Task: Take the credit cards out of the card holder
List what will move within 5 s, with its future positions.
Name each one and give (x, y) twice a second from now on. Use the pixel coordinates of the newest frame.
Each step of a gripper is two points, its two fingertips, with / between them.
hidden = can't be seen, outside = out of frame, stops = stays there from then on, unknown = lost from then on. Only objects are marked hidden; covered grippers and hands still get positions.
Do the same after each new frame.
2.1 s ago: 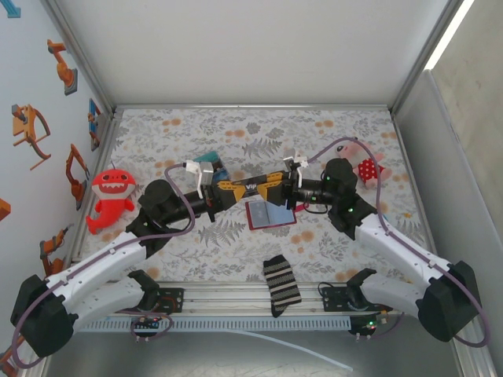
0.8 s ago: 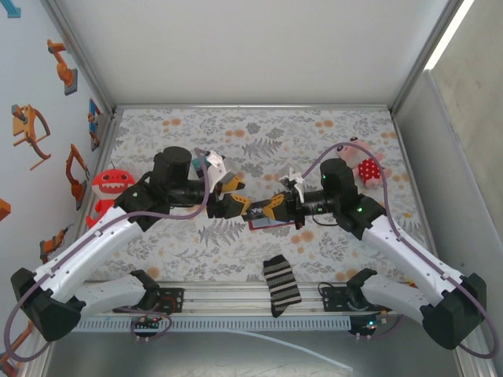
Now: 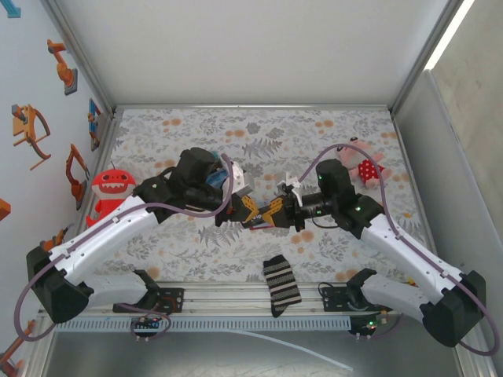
black VIP card: (257, 216) (240, 193) (214, 178) (208, 169) (209, 167) (210, 167) (211, 167) (215, 167) stops
robot's left gripper: (256, 213)/(256, 213) (240, 190)/(240, 190) (220, 169)/(220, 169) (214, 160)/(214, 161) (210, 161)/(210, 161) (211, 162)/(211, 162) (214, 166)/(214, 166) (220, 167)/(220, 167) (218, 163)/(221, 168) (210, 148)/(216, 157) (172, 149)/(199, 162)
robot's right gripper: (263, 217)/(263, 215) (263, 213)/(269, 199) (261, 200)/(272, 188) (271, 187)/(285, 178) (274, 185)/(289, 176) (274, 185)/(289, 176) (274, 184)/(289, 175) (274, 185)/(289, 176) (273, 187)/(287, 178) (275, 187)/(290, 181) (268, 203)/(284, 197)

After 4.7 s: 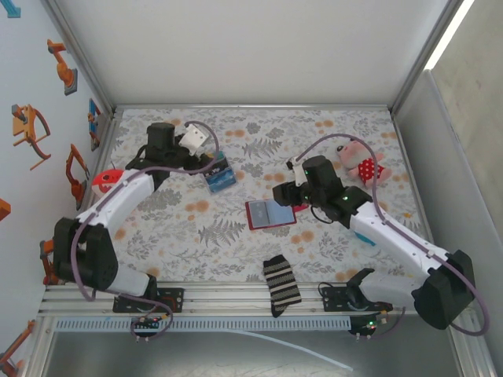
robot's left gripper: (198, 144)/(211, 157) (161, 158)/(190, 164) (150, 175)/(178, 171) (149, 176)/(177, 172) (150, 178)/(177, 173) (150, 179)/(178, 174) (151, 178)/(179, 174) (155, 174)/(183, 171) (160, 172)/(188, 170) (171, 169)/(200, 169) (203, 173)/(231, 181)
robot's right gripper: (276, 190)/(290, 186) (263, 210)/(278, 203) (253, 220)/(264, 214) (251, 223)/(264, 216) (254, 222)/(264, 217) (255, 221)/(263, 217) (256, 219)/(257, 218) (255, 216)/(256, 215) (262, 213)/(264, 213) (264, 211)/(264, 211) (271, 210)/(271, 210)

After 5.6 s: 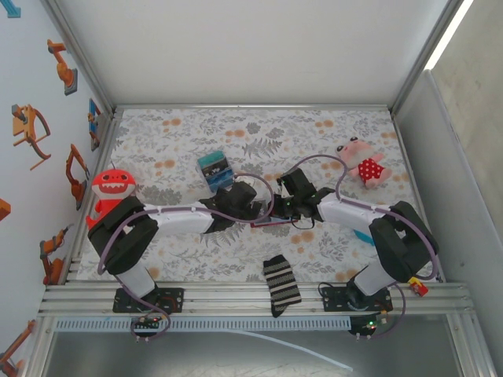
robot's left gripper: (230, 193)/(254, 205) (232, 196)/(256, 207) (231, 197)/(255, 208) (231, 198)/(255, 209) (232, 198)/(256, 210) (248, 195)/(270, 209) (256, 194)/(278, 208) (236, 194)/(261, 203) (231, 201)/(256, 210) stops
robot's right gripper: (269, 211)/(269, 211) (269, 211)/(269, 211) (279, 211)/(283, 211) (291, 214)/(297, 215) (297, 209)/(300, 209) (307, 203)/(311, 204) (307, 206)/(310, 206) (288, 210)/(289, 210) (277, 209)/(277, 209) (281, 214)/(281, 214) (290, 219)/(290, 219)

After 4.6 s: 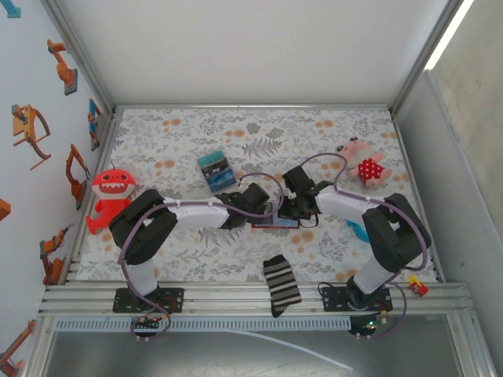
robot's left gripper: (232, 200)/(256, 209) (230, 201)/(255, 209) (224, 209)/(249, 216) (223, 199)/(249, 206) (224, 203)/(250, 211) (226, 207)/(251, 215) (224, 209)/(249, 218) stops
robot's right gripper: (283, 214)/(283, 214) (290, 219)/(290, 219) (289, 219)/(289, 219) (289, 211)/(291, 211) (276, 211)/(280, 212) (269, 219)/(273, 220) (268, 221)/(272, 222) (266, 221)/(269, 221) (266, 222)/(268, 222) (266, 222)/(267, 222) (263, 220)/(265, 220)

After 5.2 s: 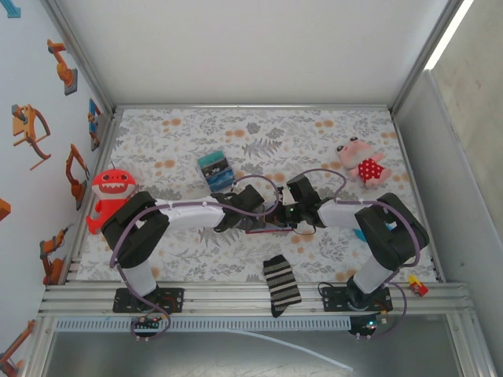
black VIP card: (259, 218) (260, 217) (265, 217) (266, 216) (267, 216) (269, 215) (269, 214) (270, 214) (273, 208) (276, 202) (269, 208)
robot's left gripper: (222, 208)/(246, 219) (222, 208)/(246, 219) (221, 208)/(246, 218) (225, 202)/(249, 213) (234, 198)/(258, 211) (234, 200)/(257, 213) (234, 200)/(257, 213) (235, 200)/(257, 213) (232, 192)/(256, 205) (216, 173)/(242, 186) (229, 175)/(247, 197)
robot's right gripper: (263, 220)/(264, 220) (268, 220)/(268, 220) (273, 220)/(273, 220) (274, 219)/(274, 219) (274, 219)/(274, 219) (277, 218)/(277, 218) (269, 215)/(273, 216) (275, 215)/(275, 215) (281, 211)/(281, 211) (279, 204)/(279, 204) (263, 207)/(263, 207)

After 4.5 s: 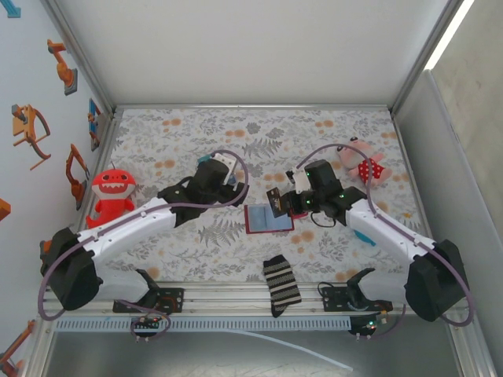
black VIP card: (276, 202) (269, 208) (261, 214) (258, 217) (255, 216) (247, 205) (249, 196) (251, 196) (252, 199) (253, 202) (253, 205)
robot's left gripper: (216, 173)/(242, 186) (229, 174)/(247, 196) (244, 195)/(249, 208) (248, 206)/(249, 211) (248, 213)/(248, 213) (235, 203)/(235, 204) (236, 195)/(236, 196) (236, 194)/(236, 195) (231, 184)/(237, 202) (241, 182)/(245, 197) (247, 197)/(249, 204)
robot's right gripper: (279, 204)/(279, 204) (263, 206)/(263, 206) (262, 215)/(262, 215) (260, 216)/(260, 216) (260, 219)/(262, 212) (266, 211)/(273, 199) (257, 201)/(260, 189) (256, 198)/(256, 198) (259, 203)/(259, 203) (258, 205)/(258, 205) (257, 209)/(257, 209)

